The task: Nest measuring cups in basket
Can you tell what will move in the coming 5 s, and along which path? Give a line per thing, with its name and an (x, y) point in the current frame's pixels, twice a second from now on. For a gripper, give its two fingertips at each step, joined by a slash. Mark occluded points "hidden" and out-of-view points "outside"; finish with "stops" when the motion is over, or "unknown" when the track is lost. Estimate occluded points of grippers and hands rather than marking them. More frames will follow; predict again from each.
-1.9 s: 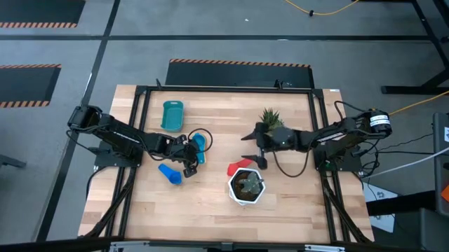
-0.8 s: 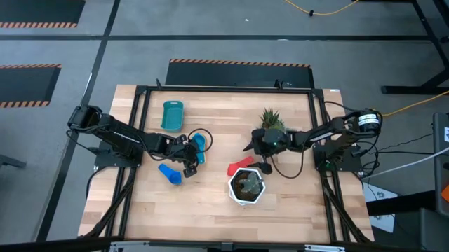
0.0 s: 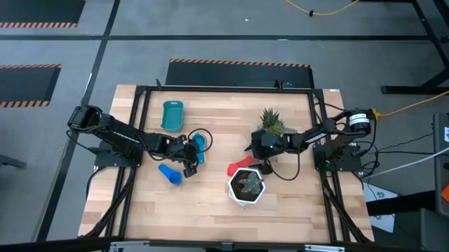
red measuring cup: (239, 167) (239, 167) (237, 164) (234, 158) (227, 141) (224, 133) (222, 124) (222, 117) stops
robot's left gripper: (197, 157)/(198, 160) (197, 157)/(198, 160) (197, 157)/(198, 160) (197, 157)/(198, 160) (197, 157)/(198, 160) (196, 160)/(197, 163) (197, 177)/(197, 180) (221, 148)/(221, 153) (215, 119)/(217, 123) (214, 113)/(216, 117) (212, 112)/(215, 116)
robot's right gripper: (249, 166)/(245, 151) (249, 165)/(247, 156) (249, 165)/(248, 159) (245, 159)/(244, 153) (238, 146)/(238, 140) (234, 135)/(235, 129) (232, 132)/(231, 127) (235, 125)/(233, 123) stops

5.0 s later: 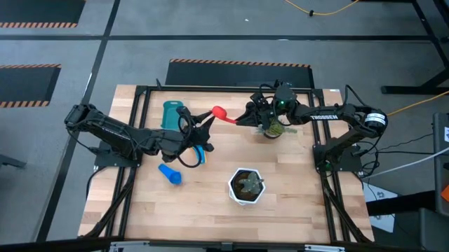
red measuring cup: (223, 115) (224, 117) (223, 117) (224, 120) (224, 119) (225, 119) (226, 120) (228, 122) (228, 122) (223, 131) (209, 144)
robot's left gripper: (212, 112)/(215, 116) (215, 115)/(218, 119) (216, 116)/(218, 120) (216, 118)/(218, 122) (215, 112)/(217, 116) (217, 114)/(217, 114) (218, 115)/(218, 115) (219, 116)/(219, 116) (219, 118)/(219, 118) (216, 124)/(217, 124) (205, 137)/(205, 137)
robot's right gripper: (237, 123)/(235, 121) (238, 125)/(236, 124) (238, 125)/(236, 124) (239, 127)/(237, 127) (239, 127)/(238, 128) (239, 128)/(238, 128) (239, 129)/(237, 129) (240, 133)/(237, 132) (243, 120)/(240, 118) (246, 114)/(243, 112) (245, 119)/(242, 117)

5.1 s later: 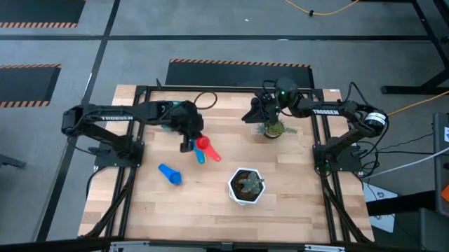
red measuring cup: (206, 146) (199, 141) (198, 143) stops
robot's left gripper: (202, 137)/(202, 137) (194, 132)/(194, 132) (195, 133)/(195, 133) (195, 133)/(195, 135) (195, 134)/(195, 137) (183, 155)/(183, 158) (179, 166)/(179, 169) (177, 170)/(177, 173) stops
robot's right gripper: (245, 122)/(242, 119) (245, 130)/(241, 128) (244, 136)/(241, 133) (244, 142)/(240, 138) stops

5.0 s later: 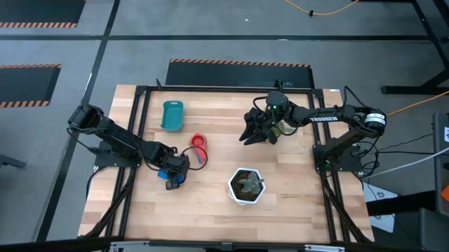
blue measuring cup: (173, 177) (185, 167) (200, 155) (203, 150) (199, 149) stops
robot's left gripper: (179, 173)/(179, 174) (202, 173)/(202, 174) (206, 152)/(206, 152) (193, 143)/(194, 143) (193, 144)/(194, 143) (192, 143)/(194, 142) (188, 142)/(191, 142) (181, 151)/(184, 151) (185, 154)/(188, 154) (193, 156)/(196, 156) (191, 155)/(194, 155)
robot's right gripper: (244, 144)/(240, 140) (241, 141)/(237, 136) (235, 130)/(233, 122) (235, 130)/(233, 122) (235, 130)/(233, 122) (235, 130)/(233, 122) (233, 139)/(231, 131) (226, 140)/(224, 132) (215, 146)/(213, 139) (208, 155)/(206, 148) (208, 157)/(206, 150)

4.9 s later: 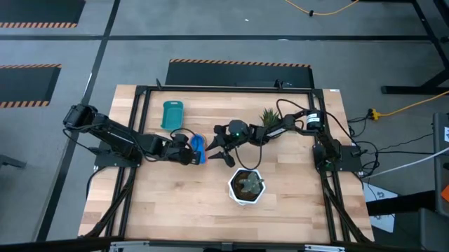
robot's left gripper: (193, 155)/(196, 156) (188, 156)/(191, 157) (187, 156)/(193, 158) (184, 157)/(194, 161) (176, 150)/(184, 155) (186, 158)/(190, 160) (189, 157)/(193, 158) (196, 161)/(201, 161) (202, 158)/(207, 158) stops

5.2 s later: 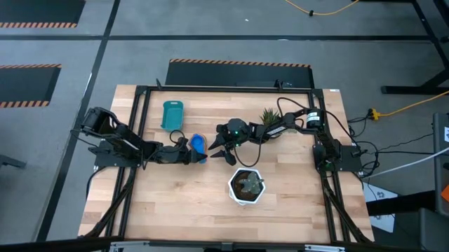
red measuring cup: (200, 146) (199, 146) (199, 146) (196, 139) (186, 131) (178, 123) (174, 117) stops
blue measuring cup: (199, 148) (199, 147) (199, 146) (195, 138) (185, 129) (177, 122) (172, 116) (172, 117) (171, 117) (173, 117) (174, 118)
teal measuring cup: (199, 147) (199, 147) (198, 146) (194, 139) (184, 130) (176, 123) (172, 117) stops
orange measuring cup: (200, 147) (199, 147) (196, 147) (193, 140) (183, 131) (176, 123) (172, 118) stops
robot's left gripper: (203, 157)/(207, 156) (203, 157)/(207, 156) (204, 157)/(206, 156) (206, 153)/(207, 153) (191, 139)/(192, 138) (187, 130)/(187, 129) (183, 120)/(184, 119) (183, 124)/(184, 122) (181, 121)/(182, 120) (185, 123)/(186, 122) (185, 125)/(186, 123)

